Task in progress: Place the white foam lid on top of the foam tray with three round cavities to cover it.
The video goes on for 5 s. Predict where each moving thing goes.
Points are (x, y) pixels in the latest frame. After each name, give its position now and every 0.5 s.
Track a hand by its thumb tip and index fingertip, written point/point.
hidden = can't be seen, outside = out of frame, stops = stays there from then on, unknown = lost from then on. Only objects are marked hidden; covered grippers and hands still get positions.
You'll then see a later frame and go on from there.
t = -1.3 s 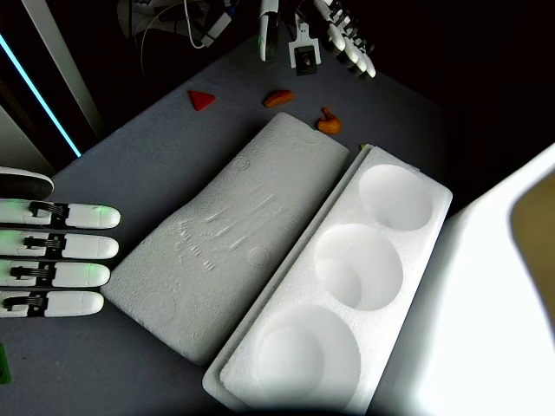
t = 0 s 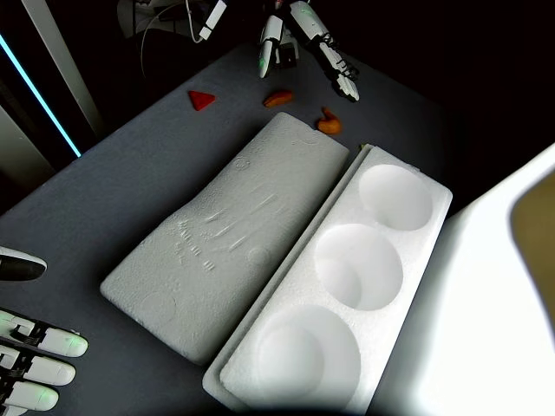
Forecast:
white foam lid: (231, 235) (231, 235) (231, 235) (231, 235) (232, 236) (227, 230) (219, 216) (220, 207) (279, 236) (328, 256) (353, 266)
left robot hand: (46, 267)/(88, 346) (68, 271)/(116, 347) (85, 277)/(136, 352) (103, 279)/(154, 350) (114, 280)/(161, 344) (106, 274)/(151, 333) (84, 258)/(130, 327) (65, 245)/(113, 336) (120, 278)/(176, 369) (176, 314)/(223, 392) (196, 337)/(235, 412)
right robot hand: (262, 77)/(349, 95) (260, 90)/(338, 112) (257, 106)/(329, 130) (255, 116)/(330, 141) (260, 121)/(332, 143) (258, 111)/(328, 133) (257, 85)/(334, 99) (265, 60)/(357, 61) (303, 86)/(399, 80) (337, 108)/(439, 100) (347, 124)/(448, 120)

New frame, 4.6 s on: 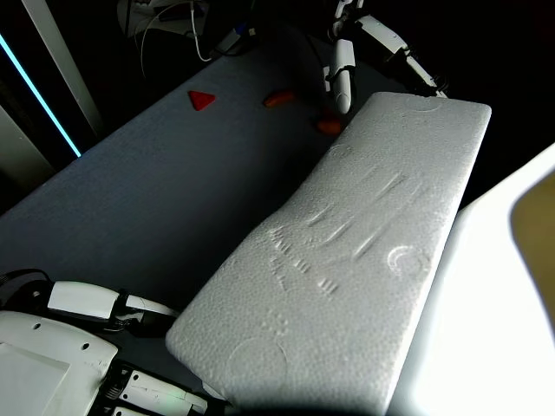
white foam lid: (337, 260) (356, 267) (354, 270) (354, 272) (356, 273) (350, 271) stops
left robot hand: (187, 321)/(231, 396) (199, 341)/(236, 414) (193, 345)/(234, 414) (191, 348)/(233, 414) (180, 353)/(224, 414) (158, 364)/(201, 414) (166, 343)/(220, 414) (164, 343)/(216, 414) (161, 342)/(213, 414) (138, 359)/(186, 414) (123, 312)/(180, 359)
right robot hand: (343, 113)/(447, 103) (348, 127)/(448, 124) (346, 128)/(445, 127) (347, 132)/(446, 130) (351, 138)/(445, 132) (336, 132)/(426, 128) (338, 115)/(441, 123) (333, 120)/(430, 123) (328, 126)/(419, 122) (323, 121)/(412, 119) (302, 108)/(387, 113)

